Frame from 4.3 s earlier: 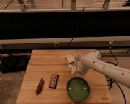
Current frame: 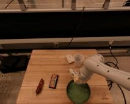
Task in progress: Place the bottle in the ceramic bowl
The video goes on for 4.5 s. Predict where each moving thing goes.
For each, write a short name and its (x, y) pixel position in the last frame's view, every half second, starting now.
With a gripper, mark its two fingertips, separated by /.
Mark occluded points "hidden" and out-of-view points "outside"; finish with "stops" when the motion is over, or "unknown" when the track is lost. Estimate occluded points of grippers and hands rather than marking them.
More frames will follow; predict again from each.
plastic bottle with white cap: (77, 77) (77, 77) (77, 77) (79, 80) (81, 83) (81, 85) (81, 86) (80, 88) (78, 90) (80, 89)
robot's right gripper: (82, 83)/(75, 83) (80, 83)/(77, 83) (80, 82)/(79, 82) (83, 84)/(82, 84) (85, 90)/(84, 90) (86, 93)/(85, 93) (90, 95)/(80, 95) (93, 96)/(77, 95) stops

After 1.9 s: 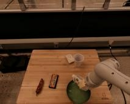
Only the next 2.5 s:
plastic bottle with white cap: (80, 83) (81, 84) (81, 86) (81, 87) (77, 90) (80, 89)
robot's right gripper: (85, 88)/(84, 88) (86, 93)/(85, 93) (89, 95)/(81, 95) (93, 96)/(77, 95) (93, 96)/(77, 95) (93, 95)/(77, 94)

